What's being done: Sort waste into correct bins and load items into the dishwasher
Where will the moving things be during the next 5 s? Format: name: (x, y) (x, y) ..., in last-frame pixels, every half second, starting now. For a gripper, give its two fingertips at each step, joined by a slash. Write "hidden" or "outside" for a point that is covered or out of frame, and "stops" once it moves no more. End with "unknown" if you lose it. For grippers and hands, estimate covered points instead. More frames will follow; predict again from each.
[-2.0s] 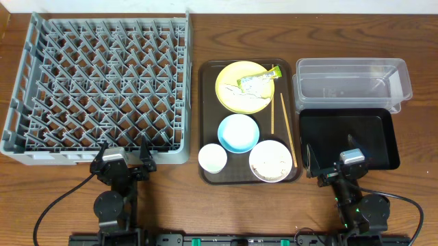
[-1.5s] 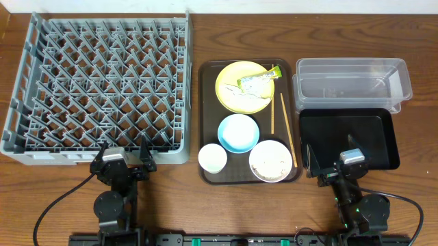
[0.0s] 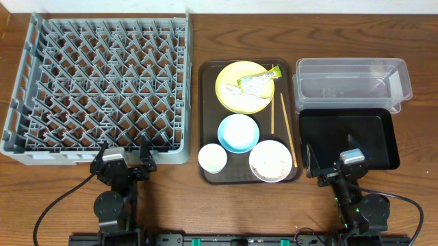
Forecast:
robot's right gripper: (309, 144)/(346, 136) (309, 144)/(346, 136) (309, 144)/(346, 136) (310, 144)/(347, 136) (311, 143)/(349, 136) (320, 136)/(364, 126) (302, 80)/(342, 53) (244, 67)/(271, 52) (233, 78)/(257, 62) (238, 78)/(263, 64) (239, 86)/(263, 73)

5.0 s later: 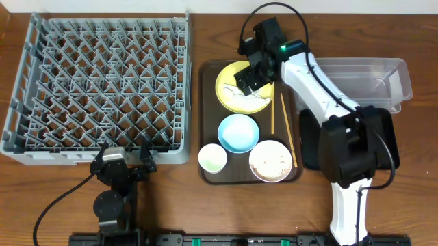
crumpled white napkin: (247, 91) (248, 91) (248, 90) (260, 65) (312, 56) (321, 75) (318, 90) hidden (318, 90) stops
robot's right gripper: (239, 86)/(263, 73) (237, 101)/(257, 82) (248, 94)/(248, 94) (257, 70)/(257, 70) (314, 59)/(314, 59) (321, 72)/(338, 75) (288, 37)/(317, 41) (238, 52)/(263, 49) (247, 59)/(267, 57) (253, 59)/(269, 58) (260, 61)/(260, 61)

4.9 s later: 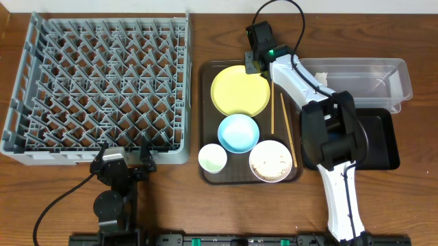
pinkish white bowl: (270, 161) (270, 161) (270, 161) (270, 161) (270, 161) (270, 161) (270, 161) (270, 161) (270, 161) (288, 144) (310, 134)
robot's right gripper: (260, 61)/(260, 61) (271, 51)/(271, 51) (349, 54)/(349, 54) (341, 77)/(344, 86) (340, 30)/(363, 58) (260, 89)/(295, 90) (250, 150)/(278, 141) (251, 170)/(259, 165) (261, 173)/(261, 173) (253, 157)/(253, 157) (293, 133)/(293, 133)

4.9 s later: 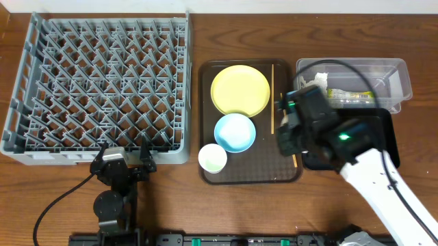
pinkish white bowl: (301, 131) (329, 134) (344, 127) (350, 126) (356, 130) (358, 132) (360, 132) (361, 131) (361, 129) (338, 102) (304, 99)
robot's right gripper: (283, 135)/(283, 135) (310, 132)/(310, 132) (341, 124)/(341, 124) (350, 124)/(350, 124) (359, 125)/(359, 125) (362, 126)/(362, 126) (363, 125)/(363, 125) (365, 123)/(365, 123) (366, 121)/(366, 121) (339, 104)/(339, 104) (296, 87)/(296, 87)

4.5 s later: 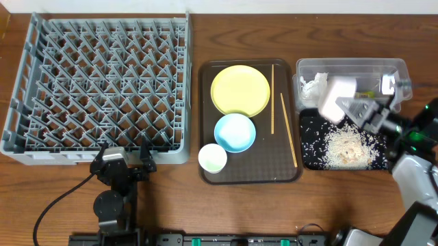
pinkish white bowl: (337, 100) (302, 99) (268, 99) (267, 121) (267, 142) (267, 159) stops
white cup: (213, 158) (213, 158) (213, 158) (213, 158) (213, 158) (213, 158) (213, 158) (213, 158) (211, 160) (211, 164) (221, 137)
robot's right gripper: (337, 100)/(337, 100) (293, 87)/(293, 87) (265, 96)/(265, 96) (251, 115)/(251, 115) (256, 160)/(256, 160) (252, 164)/(262, 160) (226, 125)/(239, 119) (217, 154)/(228, 150) (219, 158)/(222, 157) (219, 165)/(223, 163) (219, 153)/(219, 153)

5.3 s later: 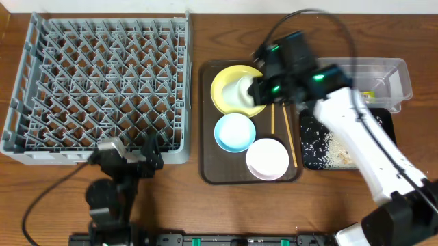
white cup: (240, 92) (248, 76) (235, 70) (213, 81) (196, 102) (190, 111) (191, 112) (189, 106) (149, 87) (145, 89) (149, 113)
robot's left gripper: (124, 137)/(155, 133) (155, 100)/(168, 88) (190, 124)/(186, 96) (194, 119)/(191, 100) (195, 120)/(191, 102) (195, 119)/(192, 103) (195, 118)/(193, 107) (191, 109)/(189, 102) (149, 93)/(147, 85) (136, 85)/(138, 71) (137, 124)/(157, 114)
robot's right gripper: (249, 93)/(249, 93) (256, 76)/(256, 76) (240, 70)/(240, 70) (210, 82)/(210, 82) (188, 108)/(188, 108) (188, 111)/(188, 111) (188, 113)/(188, 113) (194, 107)/(196, 105) (229, 78)/(242, 79) (243, 80)/(271, 70) (252, 77)/(283, 68)

